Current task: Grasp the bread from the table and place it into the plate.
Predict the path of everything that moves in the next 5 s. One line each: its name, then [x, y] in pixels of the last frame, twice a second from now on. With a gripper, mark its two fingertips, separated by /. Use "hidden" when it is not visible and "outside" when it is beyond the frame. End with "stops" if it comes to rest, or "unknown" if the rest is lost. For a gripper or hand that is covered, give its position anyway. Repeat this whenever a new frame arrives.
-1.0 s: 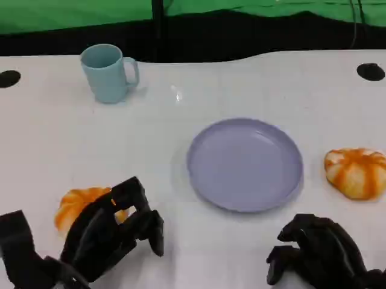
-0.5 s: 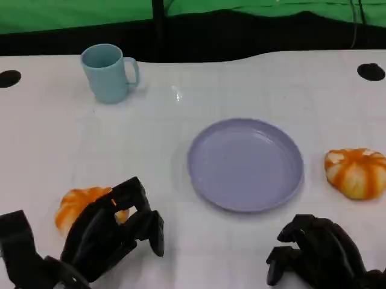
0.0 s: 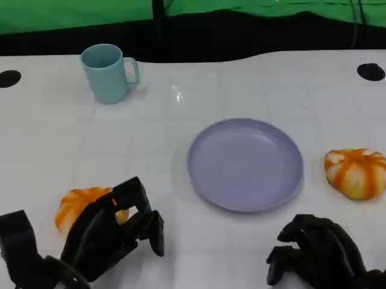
orange striped bread roll: [91, 214] [91, 214] [92, 215] [92, 215] [92, 215] [93, 211] [99, 204] [110, 195] [126, 173] [160, 160] [199, 150]
left gripper: [160, 256]/[150, 218] [155, 228]/[168, 190] [135, 236]/[154, 188] [110, 253]/[131, 193] [88, 250]/[113, 194] [84, 240]/[110, 193] [94, 230]/[114, 189] [115, 222]/[120, 180] [131, 204]/[133, 163] [161, 191]/[167, 151] [196, 179]/[206, 141]

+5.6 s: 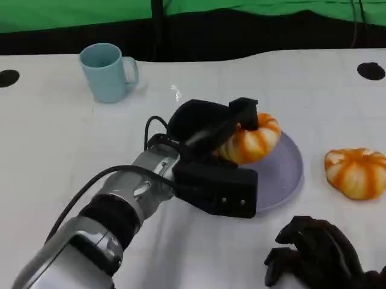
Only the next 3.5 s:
orange striped bread roll: [246, 138] [241, 150] [250, 179] [247, 178] stops
left gripper: [237, 165]/[253, 128] [226, 172]/[253, 137] [220, 178]/[253, 132] [208, 172]/[246, 129] [201, 179]/[224, 146] [176, 219]/[171, 186] [164, 239]/[148, 201] [156, 252]/[135, 211]

